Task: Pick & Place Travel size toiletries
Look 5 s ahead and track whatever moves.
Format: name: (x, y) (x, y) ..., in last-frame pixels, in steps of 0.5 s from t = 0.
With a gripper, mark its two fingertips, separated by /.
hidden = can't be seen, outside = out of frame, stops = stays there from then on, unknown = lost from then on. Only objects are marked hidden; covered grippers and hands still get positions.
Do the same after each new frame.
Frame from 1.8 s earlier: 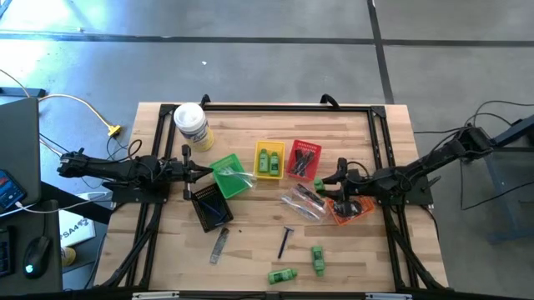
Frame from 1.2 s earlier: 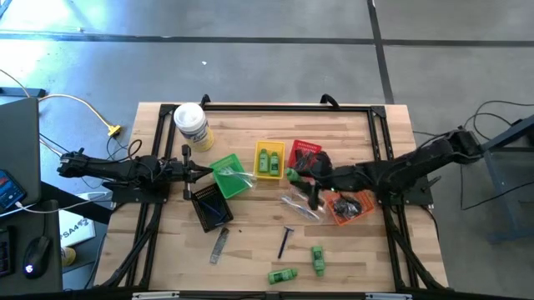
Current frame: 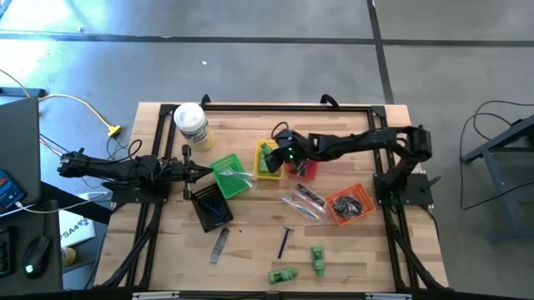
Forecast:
small green bottle: (267, 152) (265, 154) (264, 156) (264, 158) (265, 160) (267, 164) stops
robot's right gripper: (265, 157)/(270, 154) (263, 156)/(268, 153) (263, 159)/(268, 156) (262, 160)/(267, 157) (261, 162)/(267, 157) (260, 160)/(266, 155) (262, 161)/(264, 153) (304, 146)/(304, 146) (337, 169)/(337, 169) (337, 185)/(337, 184) (335, 184)/(335, 184)

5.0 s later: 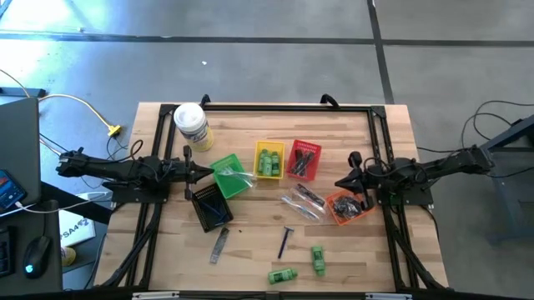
robot's left gripper: (215, 172)/(215, 172) (214, 171)/(214, 171) (214, 170)/(214, 170) (214, 171)/(214, 171) (214, 171)/(214, 171) (214, 171)/(214, 171) (212, 177)/(212, 177) (213, 177)/(213, 177) (213, 178)/(213, 178) (214, 178)/(214, 178) (230, 178)/(230, 178)
robot's right gripper: (335, 184)/(335, 184) (336, 180)/(336, 180) (334, 180)/(334, 179) (332, 179)/(332, 179) (332, 178)/(332, 178) (332, 177)/(332, 177) (332, 178)/(332, 178) (329, 178)/(329, 178) (329, 183)/(329, 183) (329, 174)/(329, 174) (330, 169)/(330, 169)

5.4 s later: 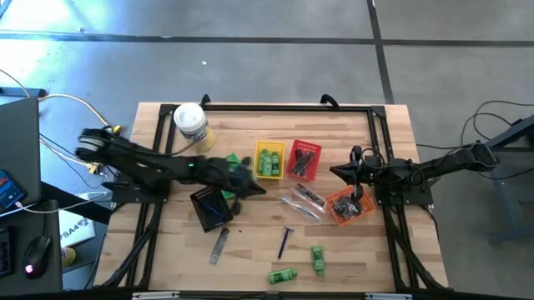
toothbrush in clear wrapper: (301, 208) (301, 208) (301, 208) (301, 208) (301, 208) (300, 208) (291, 207) (259, 191) (233, 179) (217, 176) (213, 176)
robot's left gripper: (266, 191)/(266, 192) (297, 202)/(295, 210) (302, 210)/(299, 217) (300, 206)/(297, 213) (301, 208)/(298, 216) (298, 211)/(298, 213) (291, 206)/(291, 207) (264, 188)/(264, 189) (221, 174)/(221, 176) (207, 176)/(207, 177) (209, 177)/(209, 178)

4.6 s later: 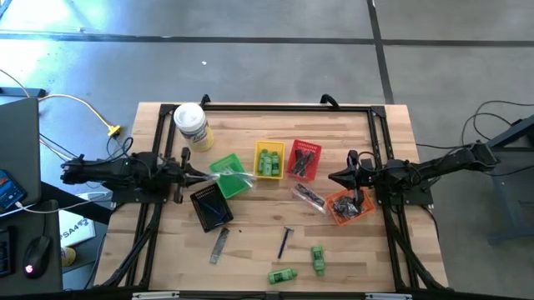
toothbrush in clear wrapper: (214, 176) (213, 176) (213, 168) (221, 171) (232, 174) (237, 176) stops
robot's left gripper: (208, 176)/(208, 178) (209, 176)/(209, 177) (209, 170)/(209, 172) (216, 169)/(215, 171) (229, 173)/(229, 175) (238, 177)/(238, 178) (239, 177)/(239, 178) (239, 177)/(239, 181) (241, 171)/(239, 182) (235, 163)/(234, 174) (214, 166)/(214, 166)

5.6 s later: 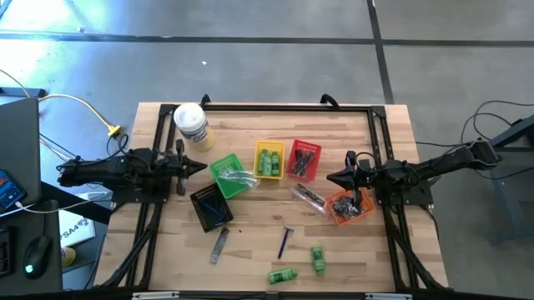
robot's left gripper: (207, 165)/(207, 165) (211, 172)/(211, 172) stops

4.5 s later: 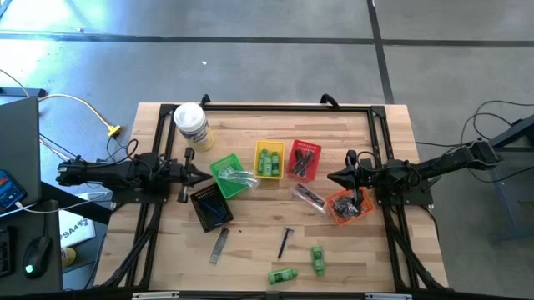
robot's left gripper: (212, 177)/(212, 177) (213, 176)/(213, 176) (213, 176)/(213, 176) (212, 176)/(212, 176) (213, 176)/(213, 176) (213, 176)/(213, 176) (212, 178)/(212, 178) (216, 186)/(216, 186) (227, 201)/(227, 201) (252, 225)/(252, 225) (280, 230)/(275, 237)
robot's right gripper: (328, 176)/(328, 176) (328, 176)/(328, 176) (328, 177)/(328, 177) (326, 182)/(326, 182) (315, 187)/(315, 186) (310, 189)/(310, 189) stops

